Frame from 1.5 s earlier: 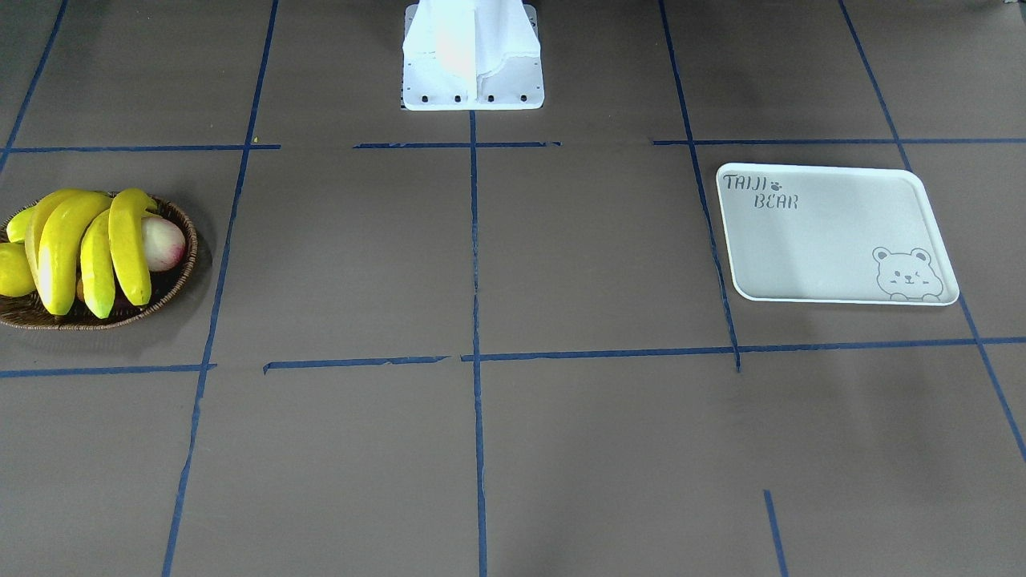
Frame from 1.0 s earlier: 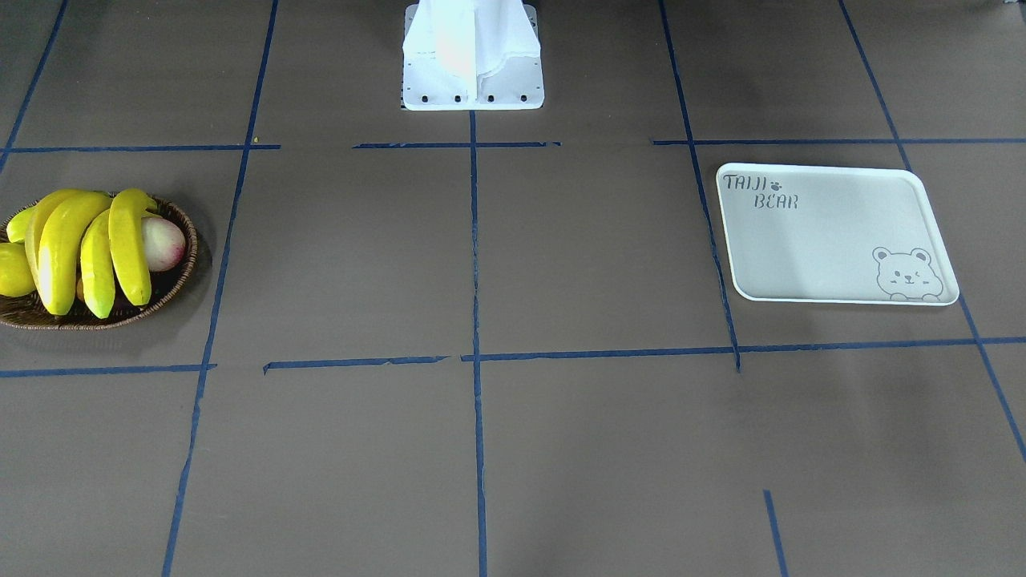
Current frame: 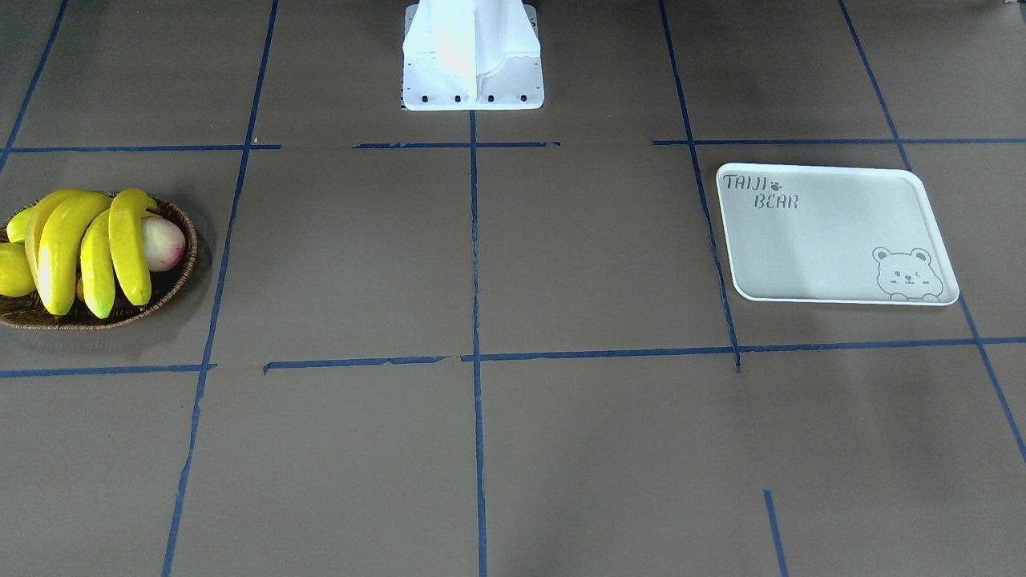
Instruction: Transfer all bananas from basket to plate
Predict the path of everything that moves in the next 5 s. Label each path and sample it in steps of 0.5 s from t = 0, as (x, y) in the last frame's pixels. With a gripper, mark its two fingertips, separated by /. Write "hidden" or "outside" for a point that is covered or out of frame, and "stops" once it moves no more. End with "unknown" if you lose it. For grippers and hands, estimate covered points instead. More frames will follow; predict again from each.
robot's right gripper: outside outside outside outside (13, 216)/outside (106, 211)/(33, 229) (149, 207)/(82, 220) (169, 208)/(105, 219) (164, 211)/(105, 219) (161, 212)/(107, 220) (148, 215)/(124, 219)

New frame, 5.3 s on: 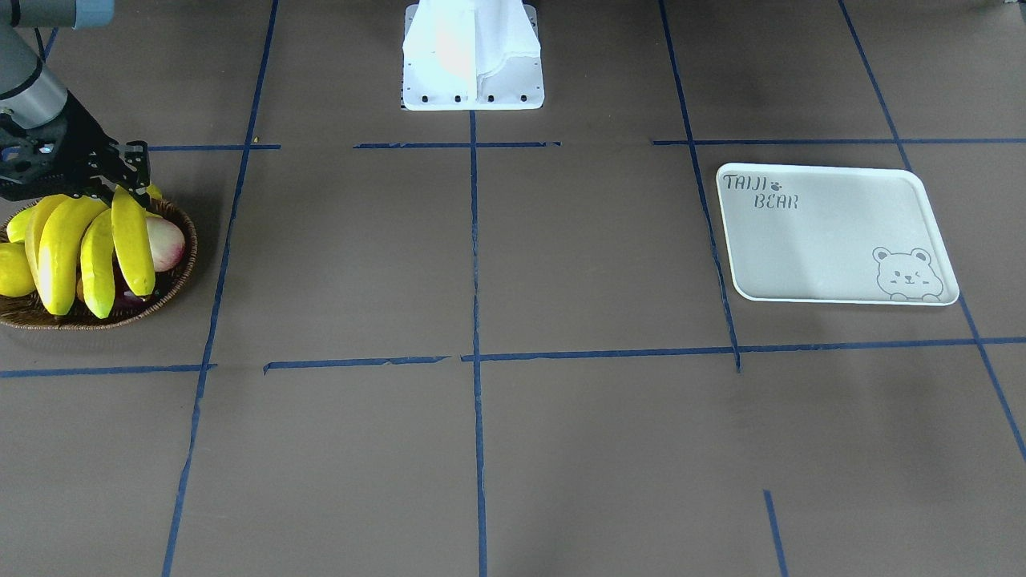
yellow banana: (133, 239) (224, 237) (319, 228) (421, 206) (490, 190) (505, 184) (511, 182) (513, 181) (521, 185) (540, 191) (699, 209)
robot's left gripper: outside outside (1021, 281)/(978, 287) (829, 295)/(793, 298) (658, 265)/(618, 269) (560, 225)/(516, 227) (528, 207)/(483, 206) (519, 201)/(483, 199) (510, 202)/(494, 202) (539, 221)/(524, 221) (717, 264)/(705, 265)
robot's right gripper: (148, 204)/(124, 209) (213, 203)/(191, 207) (360, 189)/(341, 195) (465, 158)/(446, 166) (512, 156)/(492, 166) (525, 148)/(505, 158) (526, 146)/(507, 157) (526, 145)/(507, 155) (532, 137)/(500, 154) (534, 118)/(481, 147) (474, 136)/(417, 158)

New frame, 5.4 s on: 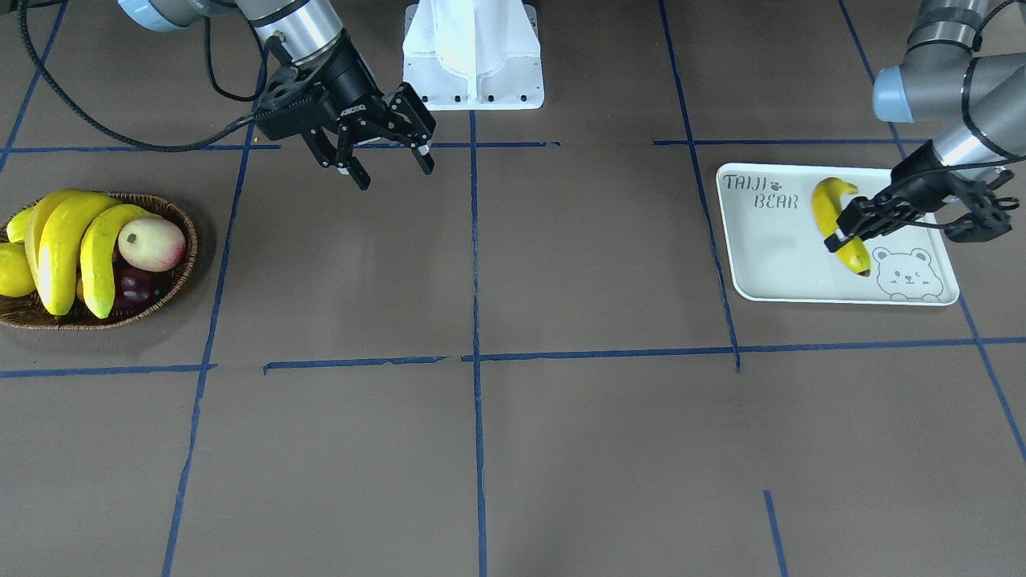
yellow banana: (838, 224) (860, 233) (881, 241) (891, 245) stops
robot's left gripper: (864, 242)/(850, 243) (904, 242)/(890, 244) (914, 242)/(885, 247) (889, 245)/(852, 250) (863, 254)/(829, 260) (857, 260)/(822, 266) stops
robot's right gripper: (411, 184)/(351, 198) (389, 195)/(328, 209) (381, 197)/(321, 210) (277, 196)/(215, 210) (141, 172)/(84, 185) (75, 198)/(24, 201) (85, 211)/(35, 210) (89, 217)/(50, 217) (87, 220)/(52, 220) (86, 222)/(51, 221) (87, 225)/(61, 225)

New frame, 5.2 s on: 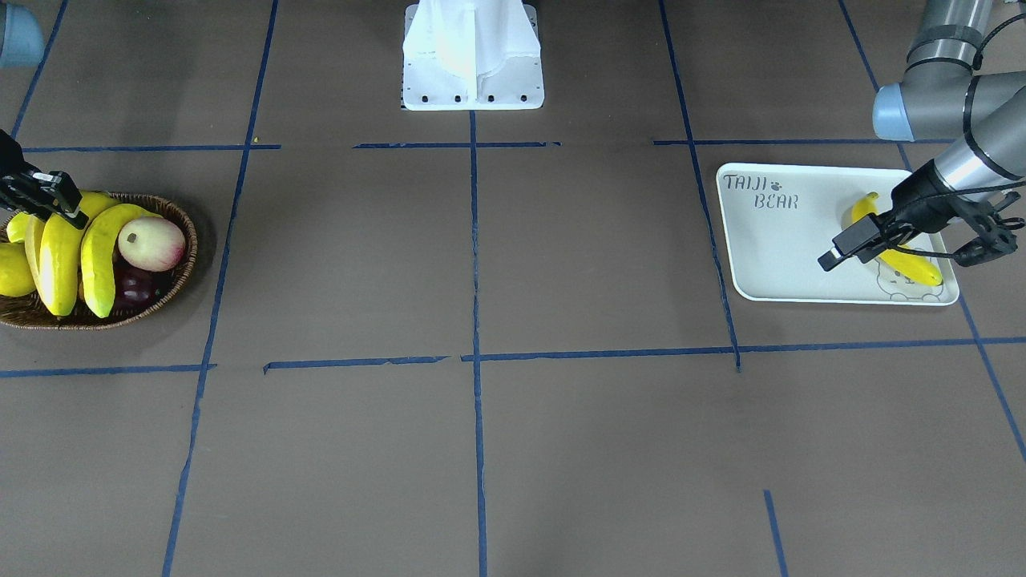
yellow banana: (62, 252) (32, 223) (67, 213) (232, 229) (375, 200) (450, 181) (466, 171) (483, 162) (485, 156) (558, 171) (638, 188)
robot's left gripper: (855, 260)/(821, 267) (855, 260)/(821, 267) (855, 260)/(820, 266) (843, 261)/(810, 266) (762, 256)/(731, 263) (637, 235)/(606, 242) (533, 178)/(497, 177) (487, 166)/(450, 161) (473, 172)/(456, 169) (476, 176)/(460, 173) (535, 208)/(522, 207)
robot's right gripper: (84, 226)/(63, 225) (38, 213)/(17, 214) (56, 186)/(35, 193) (269, 198)/(249, 206) (451, 151)/(431, 162) (492, 127)/(472, 138) (496, 124)/(476, 136) (497, 122)/(477, 134) (499, 117)/(479, 130) (505, 103)/(461, 133) (467, 102)/(419, 134)

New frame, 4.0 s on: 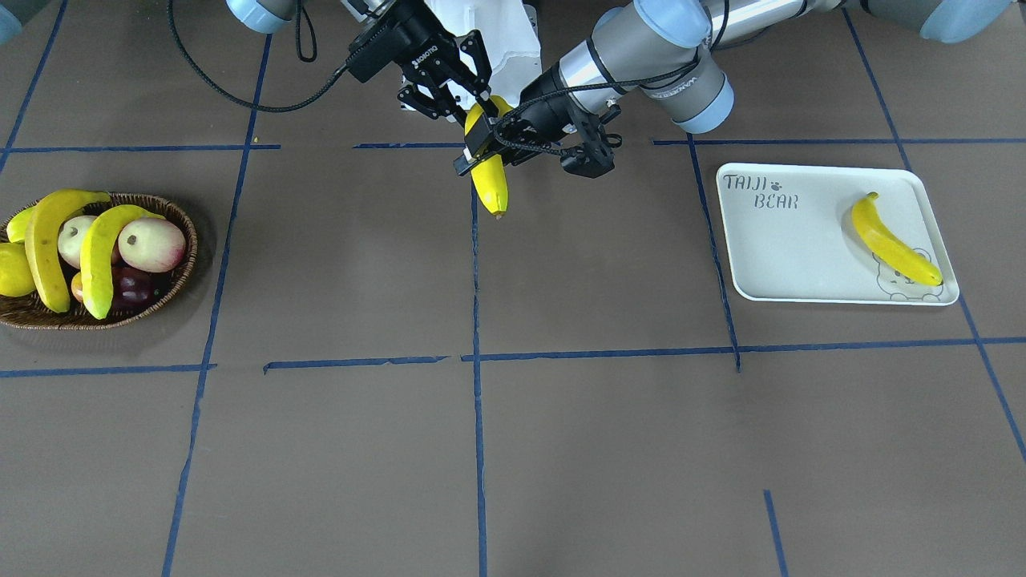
yellow banana: (486, 155) (565, 173) (645, 190) (724, 207) (797, 199) (810, 205) (810, 215) (810, 224) stops
robot's left gripper: (473, 172)/(456, 169) (476, 176)/(461, 173) (548, 212)/(534, 212) (717, 230)/(704, 231) (810, 217)/(794, 218) (844, 219)/(808, 220) (856, 230)/(811, 232) (852, 239)/(806, 240) stops
robot's right gripper: (499, 117)/(479, 130) (505, 101)/(458, 133) (458, 106)/(411, 137) (337, 155)/(287, 177) (251, 172)/(198, 192) (223, 175)/(168, 196) (141, 173)/(82, 194) (63, 179)/(4, 191) (42, 200)/outside (60, 215)/(19, 210) (70, 218)/(34, 213)

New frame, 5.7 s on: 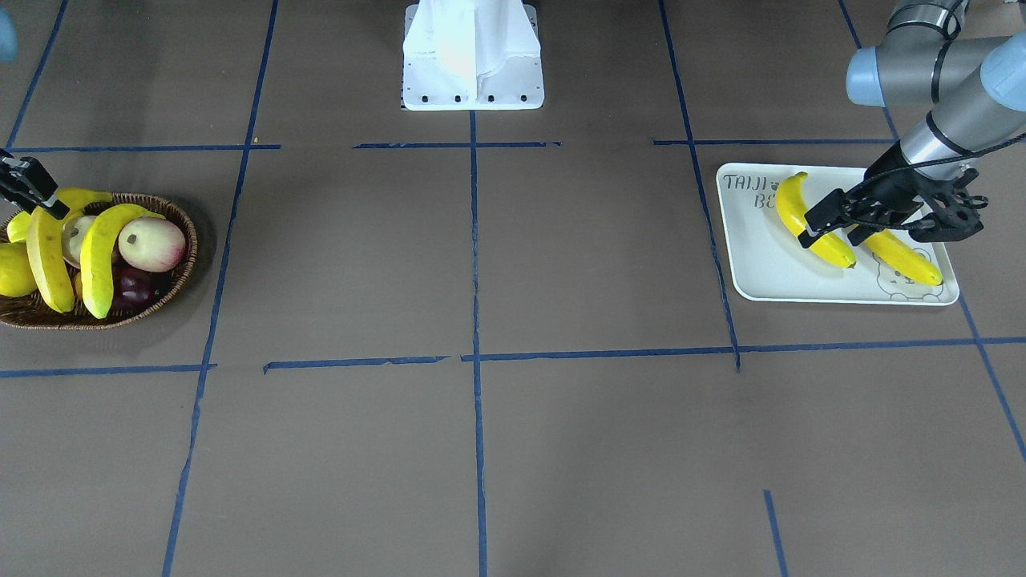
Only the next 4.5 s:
yellow banana: (51, 245) (87, 271) (152, 282) (276, 263) (401, 244) (461, 235) (464, 233) (499, 239) (538, 247) (574, 255)
robot's left gripper: (846, 244)/(801, 245) (841, 247)/(796, 247) (793, 260)/(749, 263) (688, 259)/(647, 266) (591, 244)/(552, 250) (506, 247)/(466, 256) (486, 253)/(446, 264) (464, 255)/(449, 258) (473, 261)/(458, 264) (627, 281)/(613, 285)
robot's right gripper: (47, 212)/(28, 213) (6, 210)/outside (211, 252)/(187, 261) (413, 222)/(389, 233) (455, 199)/(430, 210) (462, 194)/(438, 205) (464, 192)/(440, 203) (464, 190)/(440, 202) (473, 167)/(419, 194) (430, 149)/(372, 178)

